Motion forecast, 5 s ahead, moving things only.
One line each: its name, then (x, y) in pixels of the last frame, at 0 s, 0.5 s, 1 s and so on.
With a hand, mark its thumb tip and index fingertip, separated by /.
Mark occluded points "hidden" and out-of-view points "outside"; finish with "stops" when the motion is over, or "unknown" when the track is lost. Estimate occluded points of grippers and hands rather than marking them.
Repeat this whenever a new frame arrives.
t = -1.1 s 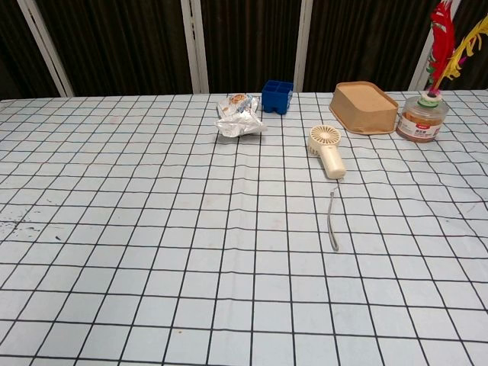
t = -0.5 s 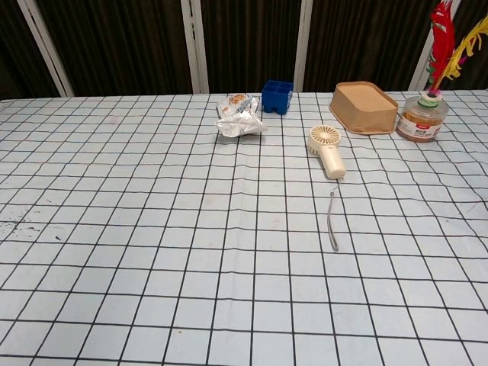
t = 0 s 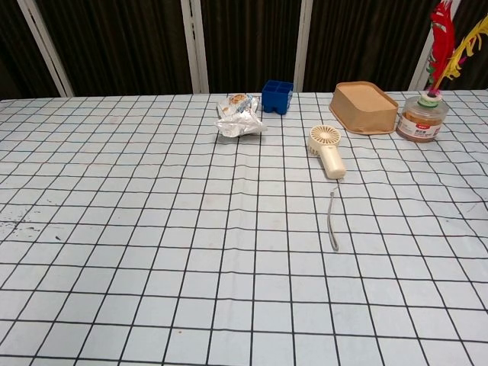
robot hand: outside outside (405, 160)/(371, 129) (360, 165)/(334, 138) (356, 167)/(332, 139) (353, 167)/(330, 140) (350, 168)/(328, 142) (350, 174)/(330, 146) (352, 176)/(331, 148) (352, 134)/(331, 107) (423, 140)/(390, 92)

